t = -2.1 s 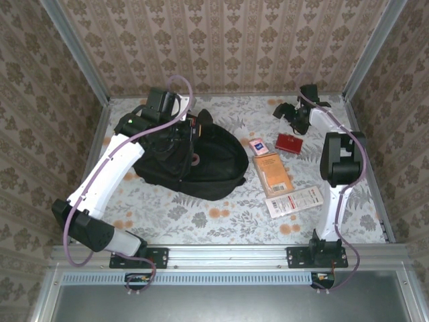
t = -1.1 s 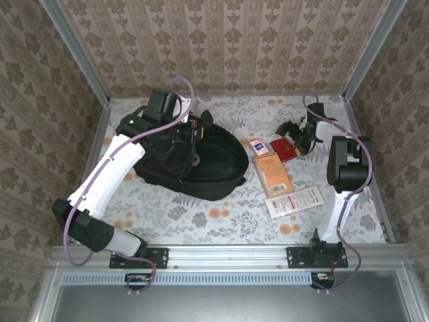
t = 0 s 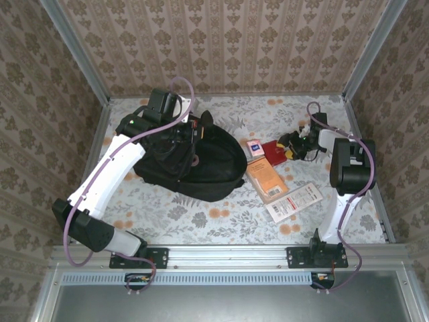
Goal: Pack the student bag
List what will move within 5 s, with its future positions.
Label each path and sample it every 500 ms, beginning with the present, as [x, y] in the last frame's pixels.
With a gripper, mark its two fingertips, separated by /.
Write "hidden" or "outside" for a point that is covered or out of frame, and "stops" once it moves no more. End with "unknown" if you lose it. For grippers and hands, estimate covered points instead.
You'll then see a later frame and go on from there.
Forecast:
black backpack: [188, 156] [187, 157] [186, 157] [186, 157] [186, 156] [186, 155] [186, 155] [183, 159] [180, 164] stops
red wallet: [274, 153] [272, 152] [270, 152] [268, 148] [256, 136] [213, 148] [188, 161] [182, 166] [175, 171] stops
pink tissue pack: [255, 148] [252, 150] [248, 153] [245, 154] [245, 154] [245, 154] hidden hidden [245, 154] stops
pink tape roll: [193, 160] [192, 161] [191, 161] [190, 161] [190, 161] [191, 162] [195, 162] [191, 166] [186, 169] stops
robot's left gripper: [201, 133]/[202, 133] [201, 133]/[202, 133] [201, 133]/[202, 133] [201, 133]/[201, 133] [192, 128]/[192, 128] [190, 125]/[190, 125] [190, 123]/[190, 123] [184, 122]/[185, 122] [170, 134]/[170, 134] [169, 139]/[169, 139] [167, 141]/[167, 141]
robot's right gripper: [277, 146]/[283, 154] [270, 147]/[274, 152] [271, 152]/[271, 152] [278, 141]/[278, 142] [266, 128]/[266, 128] [220, 143]/[220, 143] [187, 150]/[187, 150] [179, 149]/[189, 158] [189, 145]/[204, 148] [228, 134]/[247, 133] [231, 154]/[253, 149]

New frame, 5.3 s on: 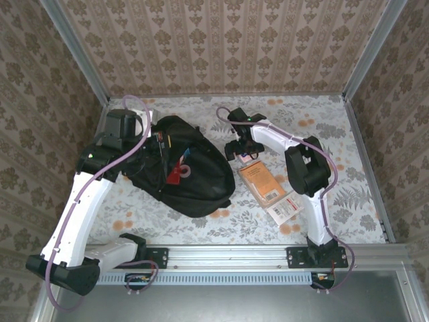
pink tissue pack: [245, 154] [245, 154] [248, 151] [238, 145] [208, 151] [189, 163] [189, 168] [189, 173] stops
robot's left gripper: [168, 141]/[168, 141] [168, 141]/[168, 141] [169, 141]/[169, 141] [172, 137]/[172, 137] [173, 133]/[173, 133] [176, 126]/[176, 126] [178, 126]/[178, 126] [172, 134]/[172, 134] [192, 143]/[192, 143] [195, 145]/[195, 145] [195, 145]/[195, 145]
robot's right gripper: [233, 158]/[253, 152] [239, 159]/[252, 155] [241, 158]/[252, 155] [240, 141]/[253, 138] [202, 165]/[214, 162] [180, 147]/[193, 152] [175, 140]/[187, 147] [216, 137]/[234, 141] [291, 168]/[311, 184] [297, 184]/[314, 203] [289, 184]/[306, 201]

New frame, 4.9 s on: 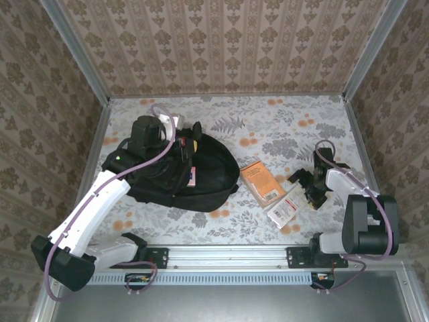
black backpack: [180, 171] [180, 170] [180, 170] [179, 170] [179, 170] [179, 170] [179, 170] [180, 169] [180, 169] [179, 167] [176, 163]
long white box: [291, 204] [283, 201] [282, 201] [277, 199] [273, 195] [273, 190] [275, 191] [274, 168] [235, 150] [202, 155] [191, 153]
orange book: [263, 183] [255, 180] [253, 178] [250, 175] [247, 172] [247, 172] [247, 172] [249, 172] [253, 173] stops
robot's left gripper: [195, 145]/[195, 145] [196, 145]/[196, 145] [196, 145]/[196, 145] [196, 145]/[196, 145] [197, 146]/[197, 146] [197, 146]/[197, 146] [197, 146]/[197, 146] [193, 141]/[193, 141] [187, 140]/[187, 140] [187, 135]/[187, 135] [185, 129]/[185, 129]
robot's right gripper: [291, 184]/[307, 202] [277, 177]/[294, 192] [282, 181]/[300, 197] [272, 191]/[289, 206] [268, 185]/[280, 200] [269, 182]/[276, 192] [272, 188]/[273, 190] [278, 165]/[279, 166] [234, 143]/[236, 144] [202, 155]/[203, 156] [178, 159]/[188, 167]

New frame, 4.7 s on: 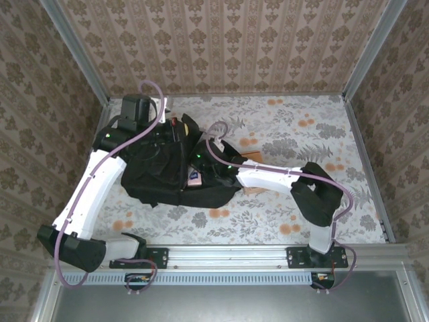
black backpack: [179, 166] [174, 162] [174, 164] [175, 165] [175, 166] [172, 165] [166, 165] [160, 166] [156, 165] [152, 163] [149, 162]
pink tissue pack: [194, 176] [184, 174] [186, 174] [186, 174] [185, 174] [184, 173] [179, 174] hidden hidden hidden hidden
long white box: [197, 150] [188, 156] [190, 163] [188, 164] [188, 164] [186, 164] [180, 165] hidden hidden hidden hidden
orange book: [253, 173] [253, 173] [253, 173] [253, 173] [251, 172] [241, 170] [232, 170] stops
robot's left gripper: [186, 130]/[186, 130] [183, 129]/[183, 129] [179, 133]/[179, 133] [172, 135]/[172, 135] [190, 141]/[190, 141] [197, 144]/[197, 144] [185, 145]/[186, 145] [184, 149]/[198, 152] [223, 187]/[238, 197] [212, 185]/[228, 191] [207, 175]/[224, 179]
robot's right gripper: [192, 159]/[194, 161] [177, 159]/[188, 168] [185, 154]/[202, 157] [243, 152]/[262, 158] [248, 168]/[267, 174] [246, 159]/[260, 172] [230, 159]/[241, 171] [237, 168]/[251, 177] [242, 171]/[258, 179] [243, 170]/[260, 179] [245, 171]/[262, 179]

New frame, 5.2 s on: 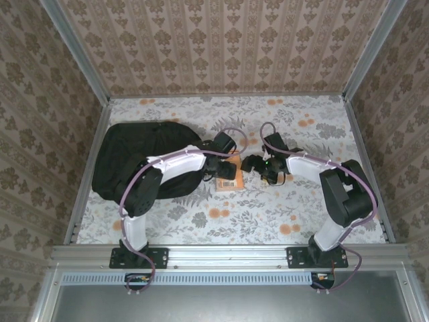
orange book: [229, 170] [239, 171] [243, 170] [241, 166] [245, 165] [248, 171] [248, 171] [248, 170] [245, 168] stops
robot's left gripper: [212, 172]/[229, 175] [224, 173]/[234, 174] [232, 172]/[234, 173] [229, 169]/[230, 169] [233, 170]/[235, 170] [236, 174]/[237, 174] [236, 174]/[237, 174] [220, 153]/[232, 154] [182, 152]/[198, 152] [187, 160]/[201, 163] [190, 162]/[200, 164]
robot's right gripper: [244, 170]/[261, 178] [244, 165]/[258, 178] [246, 158]/[255, 175] [246, 153]/[250, 168] [238, 160]/[242, 169] [240, 166]/[248, 175] [246, 170]/[249, 173] [250, 173]/[252, 175] [243, 168]/[246, 170] stops

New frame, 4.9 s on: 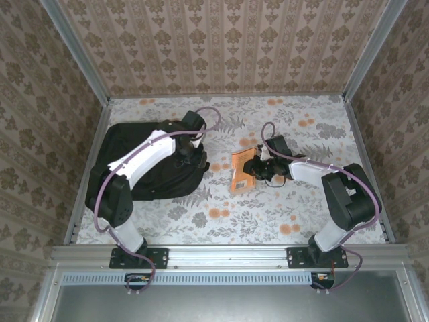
black backpack: [147, 161] [146, 161] [156, 165] [165, 169] [167, 170] stops
robot's left gripper: [190, 162]/[201, 164] [193, 161]/[193, 161] [195, 160]/[195, 160] [212, 184]/[212, 184] [213, 182]/[214, 182] [214, 182]/[214, 182] [213, 183]/[215, 183] [213, 180]/[213, 180] [208, 184]/[216, 184] [212, 185]/[215, 186] [208, 184]/[217, 187]

